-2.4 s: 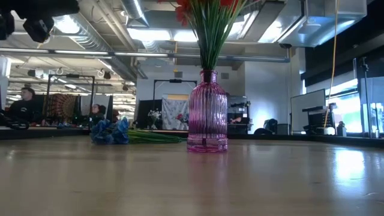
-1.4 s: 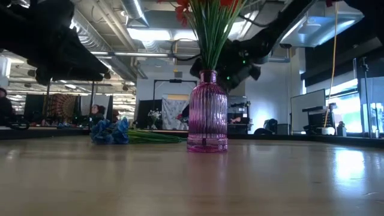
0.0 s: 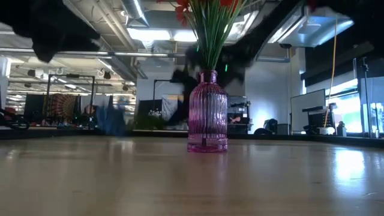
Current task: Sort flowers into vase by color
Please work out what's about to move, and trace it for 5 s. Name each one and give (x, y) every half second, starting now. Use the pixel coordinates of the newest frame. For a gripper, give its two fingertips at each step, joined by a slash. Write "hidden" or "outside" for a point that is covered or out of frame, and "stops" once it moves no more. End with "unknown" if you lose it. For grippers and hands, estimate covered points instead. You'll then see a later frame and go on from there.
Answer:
blue flower bunch with green stems: (139, 120) (147, 41) hidden hidden hidden hidden hidden hidden hidden hidden hidden
robot's left gripper: (100, 52)/(100, 42) (107, 13)/outside outside outside outside outside outside outside outside outside outside
robot's right gripper: (165, 135)/(165, 135) (156, 19)/(157, 20) outside outside outside outside outside outside outside outside outside

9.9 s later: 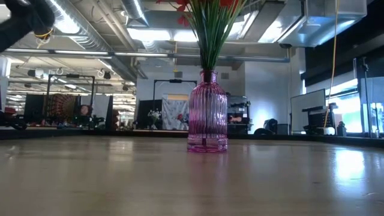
robot's left gripper: outside outside outside outside outside (98, 3)/outside (129, 28)/(129, 22) (118, 32)/(117, 25) (118, 40)/(118, 34) (111, 52)/(109, 48) (102, 44)/(96, 39)
robot's right gripper: outside outside outside outside outside outside outside outside (272, 39)/(270, 51) (280, 41)/(278, 54) (290, 44)/(287, 56)

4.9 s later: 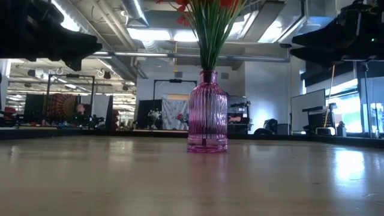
robot's left gripper: (102, 48)/(97, 42) (98, 37)/(92, 31) (94, 45)/(85, 39) (96, 49)/(89, 43) stops
robot's right gripper: (289, 43)/(286, 56) (291, 56)/(290, 58) (293, 60)/(293, 60) (298, 60)/(298, 60) (300, 45)/(300, 45) (300, 50)/(300, 50) (297, 65)/(297, 65) stops

